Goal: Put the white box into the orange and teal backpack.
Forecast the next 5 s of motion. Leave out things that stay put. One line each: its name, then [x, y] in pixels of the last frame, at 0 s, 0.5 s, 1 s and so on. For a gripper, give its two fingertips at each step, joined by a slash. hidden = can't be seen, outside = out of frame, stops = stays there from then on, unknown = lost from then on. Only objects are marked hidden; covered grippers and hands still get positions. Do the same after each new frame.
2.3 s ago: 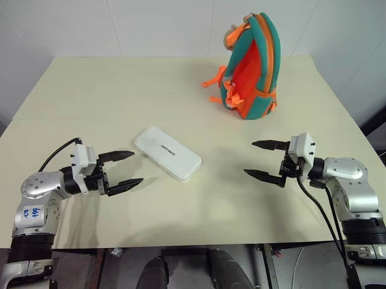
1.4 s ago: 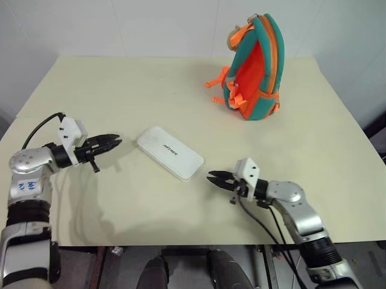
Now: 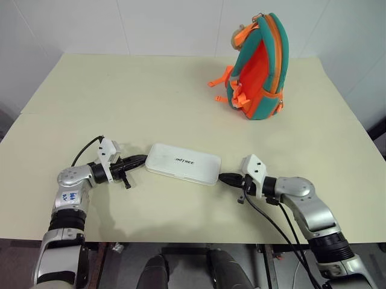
white box: [183, 164] [196, 172] [198, 173] [198, 173] [200, 174] [203, 176] [205, 176] [205, 173] [206, 170] [175, 161] [166, 163]
orange and teal backpack: [258, 69] [258, 69] [258, 69] [258, 69] [259, 69] [261, 69] [262, 69] [260, 68] [258, 68] [253, 67] [249, 67]
tan plush keychain: [240, 38] [240, 38] [240, 38] [240, 38] [241, 37] [242, 37] [243, 36] [241, 36] [239, 37] [234, 36] [229, 35]
left gripper: [147, 156]/[147, 159] [158, 169]/[157, 172] [159, 171]/[159, 176] [145, 162]/[152, 178] [157, 167]/[163, 177] [170, 171]/[174, 176] [179, 175]/[182, 176] [180, 174]/[183, 174] [181, 172]/[184, 172] [155, 168]/[157, 167] [148, 173]/[150, 171]
right gripper: [219, 175]/[219, 178] [233, 179]/[233, 182] [236, 175]/[236, 181] [257, 155]/[249, 175] [252, 162]/[242, 180] [246, 168]/[236, 185] [242, 175]/[232, 190] [242, 173]/[231, 188] [242, 170]/[231, 186] [264, 106]/[248, 115] [269, 77]/[254, 83]

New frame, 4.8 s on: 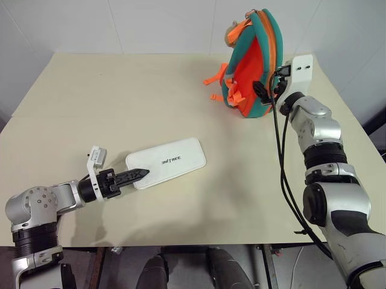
white box: [166, 163] [166, 163] [173, 161] [183, 160] [189, 160] [193, 161] [194, 161] [183, 162] [176, 161] [171, 159] [152, 157]
orange and teal backpack: [253, 67] [244, 66] [257, 78] [294, 104] [312, 116] [311, 116] [310, 116] [308, 115] [305, 113] [295, 108] [268, 118]
tan plush keychain: [234, 36] [223, 34] [230, 45] [259, 69] [276, 79] [275, 79] [273, 79] [271, 78] [270, 76] [261, 73] [229, 98]
left gripper: [148, 172]/[150, 171] [148, 173]/[150, 172] [155, 171]/[157, 170] [165, 168]/[167, 167] [169, 168]/[171, 167] [173, 168]/[175, 166] [173, 168]/[175, 167] [162, 171]/[165, 170] [157, 171]/[160, 169] [154, 169]/[156, 168] [136, 168]/[138, 167]
right gripper: [273, 75]/[254, 82] [263, 80]/[255, 84] [276, 95]/[272, 98] [317, 127]/[313, 129] [339, 138]/[330, 143] [345, 124]/[325, 135] [335, 116]/[307, 130] [282, 120]/[256, 128] [267, 108]/[246, 113] [252, 96]/[242, 100] [229, 120]/[225, 123]

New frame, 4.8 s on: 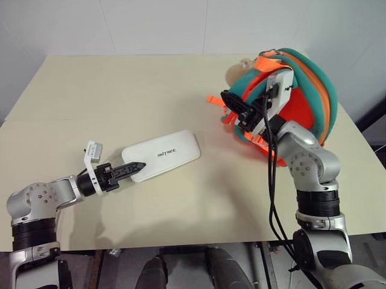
white box: [161, 155] [138, 159] [122, 137] [128, 127] [139, 123] [141, 122] [169, 113] [222, 120] [246, 126] hidden hidden
orange and teal backpack: [282, 107] [247, 136] [240, 140] [240, 140] [241, 142] [242, 141] [248, 140] [250, 143] [258, 145] [253, 145] [252, 145]
tan plush keychain: [241, 74] [210, 134] [211, 147] [210, 148] [209, 148] [209, 147] [207, 140] [206, 148] stops
left gripper: [144, 166]/[146, 164] [123, 172]/[125, 170] [105, 160]/[107, 158] [104, 155]/[106, 153] [114, 147]/[118, 148] [115, 140]/[119, 143] [139, 114]/[143, 124] [194, 120]/[191, 131] [213, 123]/[209, 135] [186, 107]/[183, 134] [190, 131]/[183, 164]
right gripper: [226, 92]/[221, 93] [233, 163]/[231, 167] [239, 173]/[238, 177] [238, 173]/[237, 176] [236, 175]/[235, 178] [236, 176]/[235, 179] [233, 177]/[232, 180] [232, 179]/[230, 182] [229, 179]/[228, 182] stops

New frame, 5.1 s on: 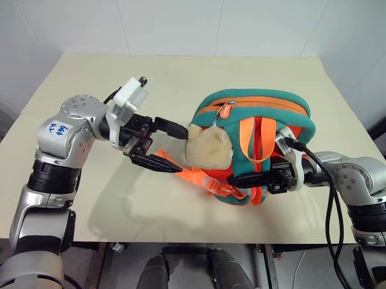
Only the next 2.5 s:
orange and teal backpack: [252, 145] [252, 145] [250, 147] [248, 148] [242, 146] [248, 144]
tan plush keychain: [209, 147] [210, 144] [216, 153] [186, 131] [161, 143] [175, 159]
left gripper: [191, 136]/[183, 170] [209, 126]/[207, 161] [212, 143]/[211, 163] [177, 122]/[176, 139] [158, 138]/[156, 147] [171, 156]/[171, 164]
right gripper: [228, 178]/[227, 181] [228, 178]/[227, 181] [227, 179]/[226, 182] [225, 179]/[224, 182] [222, 178]/[221, 181] [220, 175]/[219, 178]

